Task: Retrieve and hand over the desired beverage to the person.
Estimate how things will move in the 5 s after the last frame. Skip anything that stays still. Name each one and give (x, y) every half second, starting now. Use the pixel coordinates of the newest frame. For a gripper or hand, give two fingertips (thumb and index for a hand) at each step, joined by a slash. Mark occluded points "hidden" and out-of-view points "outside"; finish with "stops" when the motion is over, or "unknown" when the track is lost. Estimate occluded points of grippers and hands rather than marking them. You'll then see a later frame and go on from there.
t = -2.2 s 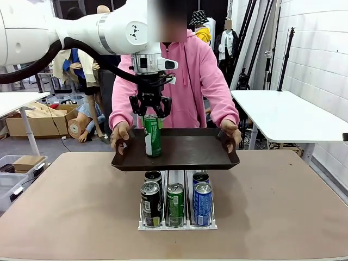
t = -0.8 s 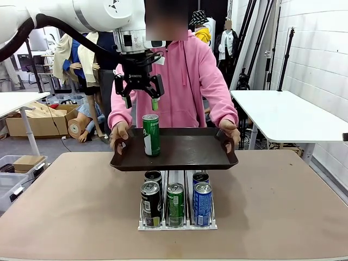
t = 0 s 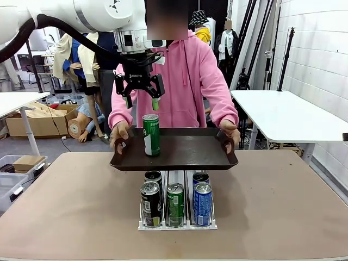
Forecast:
green soda can: (152, 135) (152, 134) (152, 134) (152, 133) (153, 122) (158, 94) (161, 97) (164, 111) (166, 123) (167, 126) (168, 127)
dark brown serving tray: (174, 148) (173, 148) (175, 147) (175, 147) (175, 136) (178, 108) (177, 109) (178, 120) (179, 131) (180, 134) (181, 135)
hand on the left: (126, 138)/(111, 147) (126, 136)/(111, 146) (127, 136)/(113, 147) (127, 135)/(113, 146) (127, 126)/(114, 136) (137, 97)/(126, 108) (143, 99)/(133, 108) (147, 112)/(138, 120) (151, 124)/(142, 130) (158, 131)/(145, 143) (165, 139)/(150, 147)
hand on the right: (235, 127)/(229, 150) (234, 126)/(228, 150) (235, 126)/(229, 150) (235, 125)/(228, 148) (233, 117)/(228, 138) (220, 95)/(225, 110) (214, 99)/(219, 110) (212, 114)/(216, 122) (209, 128)/(214, 133) (209, 131)/(213, 136) (211, 132)/(214, 136)
robot's left gripper: (155, 110)/(132, 108) (155, 110)/(132, 108) (155, 109)/(131, 108) (126, 92)/(101, 99) (79, 83)/(64, 105) (45, 100)/(44, 127) (38, 116)/(43, 142) (38, 122)/(42, 147) (32, 122)/(37, 148) stops

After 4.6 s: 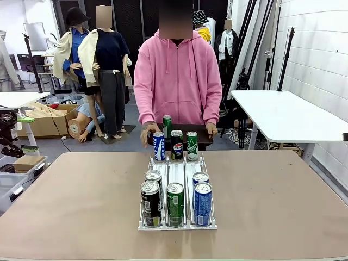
blue and white Pocari Sweat can: (159, 147) (159, 147) (158, 128) (157, 109) (157, 101) (157, 101) (157, 102) (157, 121) (158, 137) (160, 146) (160, 146)
hand on the left: (160, 132)/(145, 146) (166, 141)/(152, 148) (160, 121)/(151, 130) (154, 101)/(150, 112) (151, 94)/(150, 105) (151, 94)/(150, 105) (152, 94)/(150, 105) (160, 114)/(151, 125) (165, 130)/(152, 140) (164, 135)/(151, 147) (156, 129)/(141, 141)

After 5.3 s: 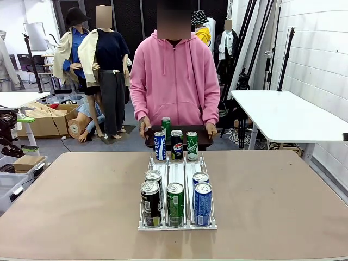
hand on the right: (209, 133)/(213, 138) (205, 132)/(208, 136) (205, 131)/(208, 135) (207, 128)/(211, 134) (208, 127)/(212, 134) (209, 126)/(213, 133) (209, 126)/(213, 133) outside outside outside outside
robot's right gripper: (343, 137)/outside (343, 137)/outside (338, 137)/(345, 120) (315, 139)/(315, 125) (287, 139)/(277, 128) (258, 150)/(239, 148) (241, 159)/(218, 161) (225, 169)/(200, 176) (219, 176)/(193, 183) (217, 183)/(191, 189) (216, 190)/(191, 196)

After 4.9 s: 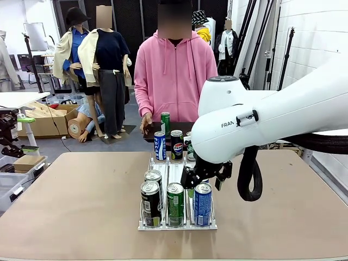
blue drink can: (203, 204) (203, 204) (202, 204) (202, 204) (202, 204) (202, 204) (205, 195) (222, 172) (241, 154) (265, 143) (278, 140)
blue drink can: (201, 193) (201, 193) (201, 193) (201, 193) (201, 193) (201, 193) (201, 193) (202, 202) stops
robot's right gripper: (216, 189)/(190, 195) (216, 193)/(191, 198) (213, 195)/(191, 199) (209, 196)/(194, 199) (209, 196)/(194, 199) (209, 196)/(194, 199) (214, 187)/(198, 190) (231, 164)/(215, 167) (248, 142)/(231, 146) (274, 134)/(258, 137) (298, 127)/(283, 129)

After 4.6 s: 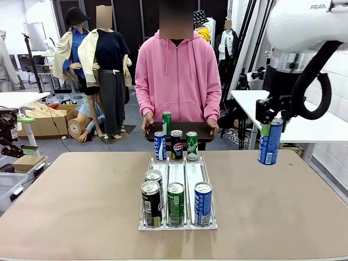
green soda can: (167, 123) (167, 123) (166, 123) (164, 119) (160, 111) (161, 104) (161, 108) (157, 125) (157, 135) (157, 137) (157, 134)
dark brown serving tray: (179, 132) (179, 132) (179, 131) (176, 127) (174, 120) (176, 114) (178, 119) (178, 138) (180, 148) stops
blue drink can: (270, 141) (280, 140) (290, 138) (294, 137) stops
hand on the left: (152, 122)/(143, 132) (151, 122)/(143, 131) (151, 121)/(143, 131) (149, 117)/(140, 127) (146, 109)/(136, 119) (147, 102)/(135, 113) (144, 104)/(132, 117) (136, 122)/(120, 136) (134, 132)/(117, 145) (133, 133)/(116, 147) (133, 130)/(116, 145)
hand on the right: (213, 126)/(215, 134) (212, 126)/(214, 133) (212, 125)/(214, 133) (212, 121)/(211, 130) (212, 111)/(208, 122) (217, 101)/(213, 115) (226, 104)/(221, 119) (235, 118)/(229, 138) (240, 128)/(232, 149) stops
robot's right gripper: (279, 132)/(263, 135) (302, 126)/(287, 128) stops

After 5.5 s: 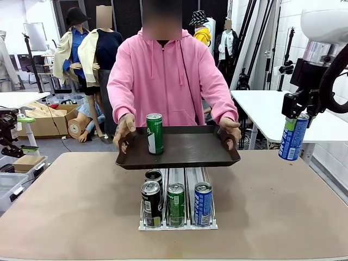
blue drink can: (294, 137) (282, 128) (269, 119) (251, 118) (231, 119) (211, 120) (201, 122) (199, 126) (199, 129) stops
hand on the right: (239, 125)/(231, 147) (242, 123)/(232, 147) (245, 121)/(233, 146) (246, 120)/(233, 145) (246, 119)/(233, 145) (247, 118)/(233, 145) (247, 118)/(233, 145) stops
robot's right gripper: (304, 127)/(289, 129) (302, 125)/(287, 127) (286, 110)/(271, 113) (268, 106)/(253, 109) (239, 104)/(226, 108) (218, 110)/(206, 113) (207, 113)/(196, 116) (205, 117)/(195, 120) (205, 121)/(195, 124) (206, 119)/(195, 122) (212, 106)/(194, 111)

